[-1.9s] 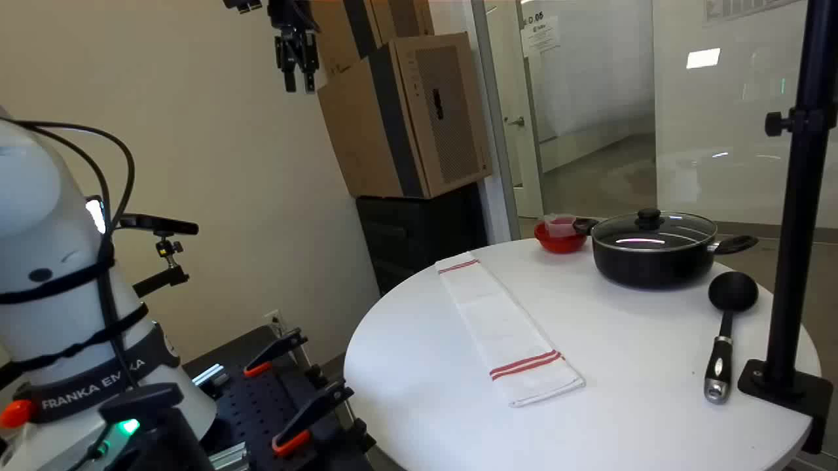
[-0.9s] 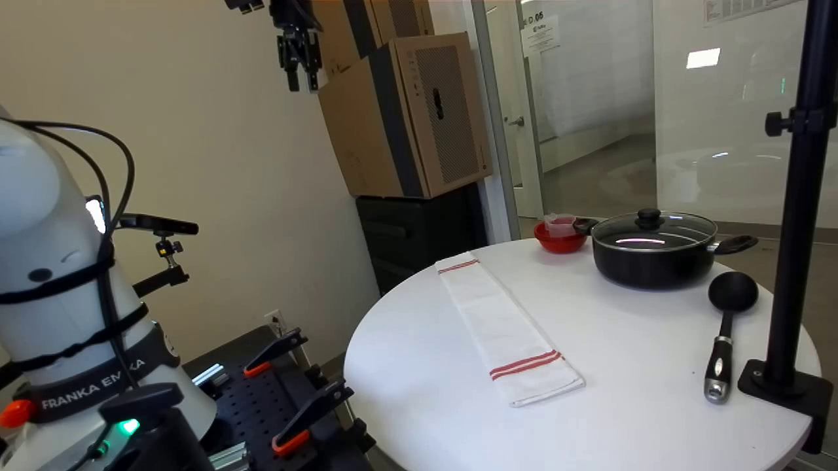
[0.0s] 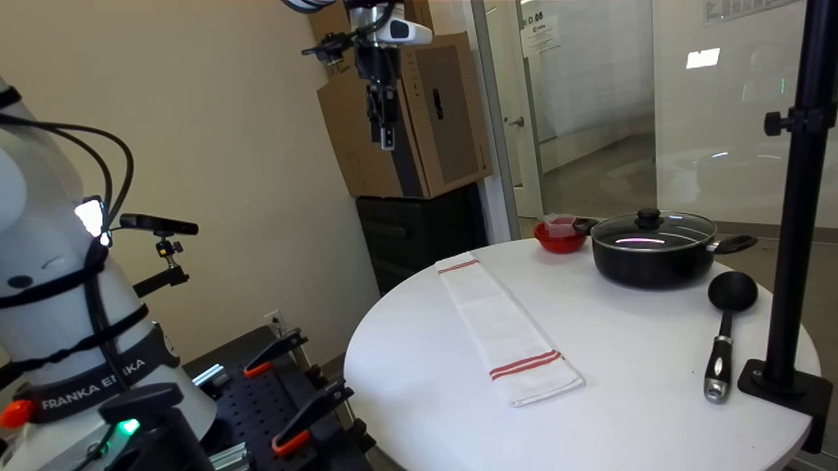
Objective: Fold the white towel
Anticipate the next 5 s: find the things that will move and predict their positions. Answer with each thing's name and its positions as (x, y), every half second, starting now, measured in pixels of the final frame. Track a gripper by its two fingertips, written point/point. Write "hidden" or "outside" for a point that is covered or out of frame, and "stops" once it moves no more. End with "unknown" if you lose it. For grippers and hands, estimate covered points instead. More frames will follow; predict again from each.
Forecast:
gripper: (391, 150)/(380, 143) (416, 177)/(399, 178) (418, 174)/(401, 176) (455, 208)/(445, 208) (495, 285)/(491, 274) (504, 331)/(496, 319) (502, 332)/(495, 320) (492, 363)/(489, 350) (533, 390)/(511, 376) (551, 403)/(521, 379) (542, 414)/(509, 386)

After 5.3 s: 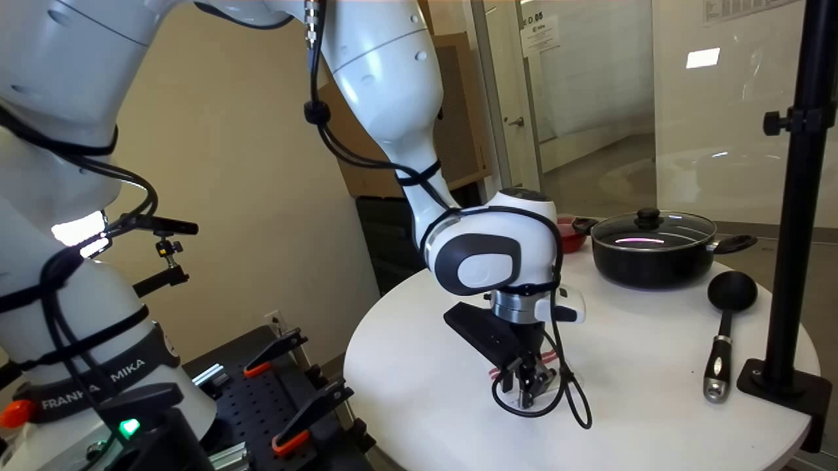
white towel with red stripes: (505, 328) (501, 324) (499, 314) (502, 308) (512, 308) (525, 310) (512, 306) (488, 297) stops
gripper: (527, 406)/(508, 390) (499, 392)/(496, 389) (500, 355)/(498, 352) (516, 318)/(515, 315) (526, 291)/(525, 288) (528, 272)/(527, 269) (483, 249)/(482, 247) (440, 235)/(439, 234) (448, 232)/(448, 232) (460, 257)/(460, 256) (464, 260)/(464, 260)

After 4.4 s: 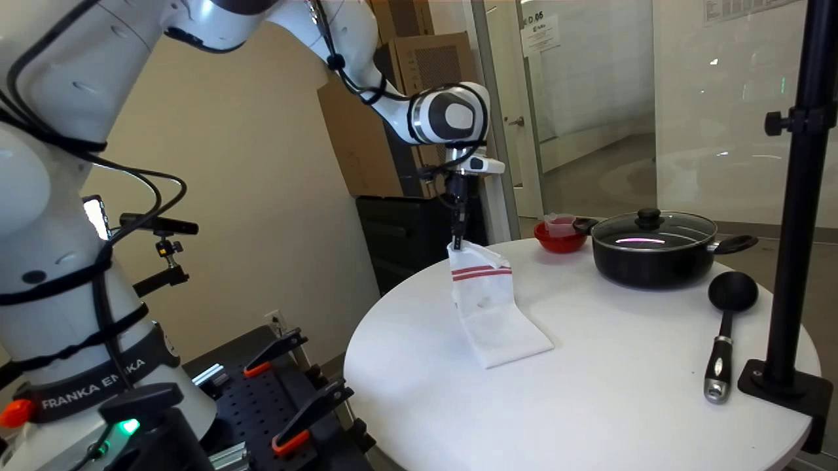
gripper: (458, 251)/(458, 250) (464, 262)/(464, 261) (460, 253)/(460, 253) (449, 257)/(449, 257) (444, 256)/(444, 257) (466, 237)/(466, 237) (479, 252)/(478, 251) (462, 283)/(461, 283) (445, 279)/(444, 279) (441, 263)/(440, 264) (433, 256)/(432, 257)

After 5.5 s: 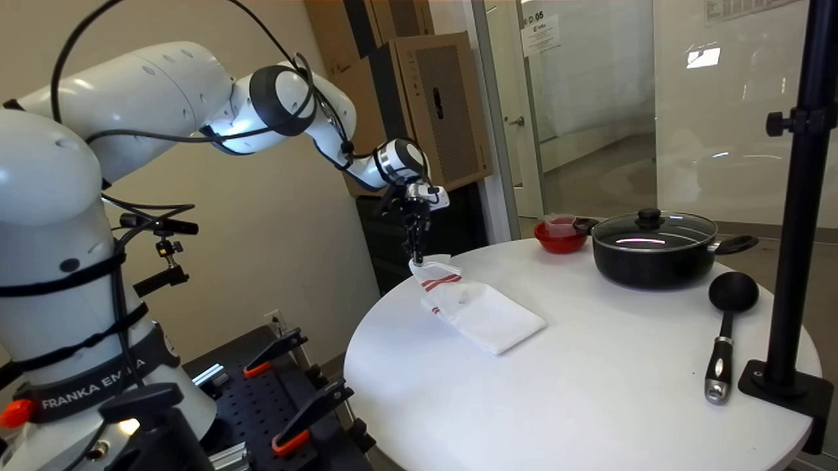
gripper: (421, 264)/(419, 265) (416, 281)/(415, 282) (428, 285)/(427, 286) (440, 277)/(439, 277) (422, 270)/(420, 270) (419, 265)/(410, 265) (448, 284)/(434, 284) (482, 317)/(464, 314) (496, 341)/(473, 330) (488, 349)/(465, 335) (472, 346)/(463, 339)

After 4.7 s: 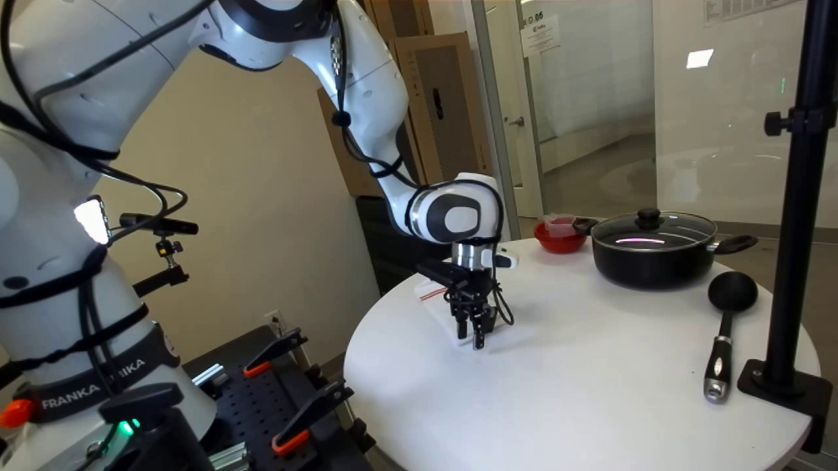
white towel with red stripes: (463, 305) (463, 306) (463, 307) (463, 307) (463, 307) (463, 307) (463, 307) (463, 307) (464, 307) (468, 307) (482, 308)
gripper: (480, 348)/(463, 337) (467, 342)/(465, 340) (474, 313)/(474, 313) (482, 295)/(471, 287) (494, 302)/(470, 289) (497, 314)/(474, 300) (507, 326)/(484, 311) (506, 331)/(485, 318) (499, 332)/(490, 326) (496, 329)/(495, 329) (512, 309)/(511, 309)

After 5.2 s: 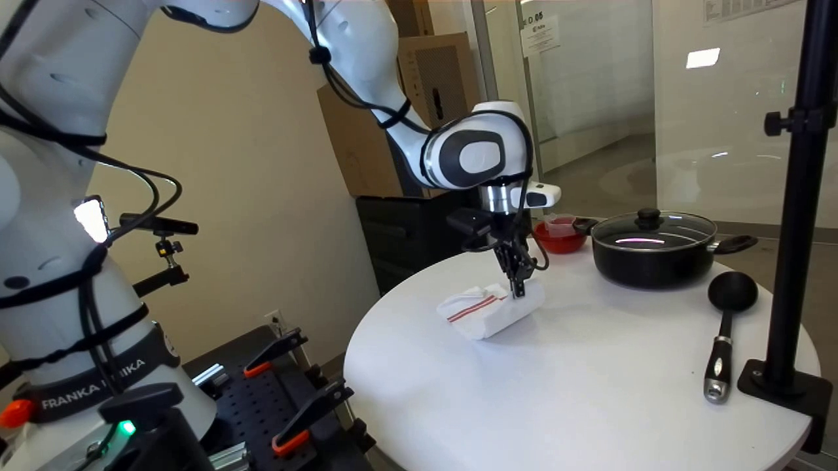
white towel with red stripes: (491, 309) (491, 306) (452, 304) (451, 303) (468, 302) (474, 304) (465, 301) (466, 303) (470, 309) stops
gripper: (520, 298)/(519, 297) (496, 281)/(495, 281) (430, 273)/(430, 273) (424, 277)/(423, 277) (474, 274)/(474, 273) (488, 275)/(488, 275) (457, 274)/(457, 274) (464, 270)/(464, 270) (478, 294)/(479, 291) (479, 299)/(480, 291) (487, 286)/(481, 277)

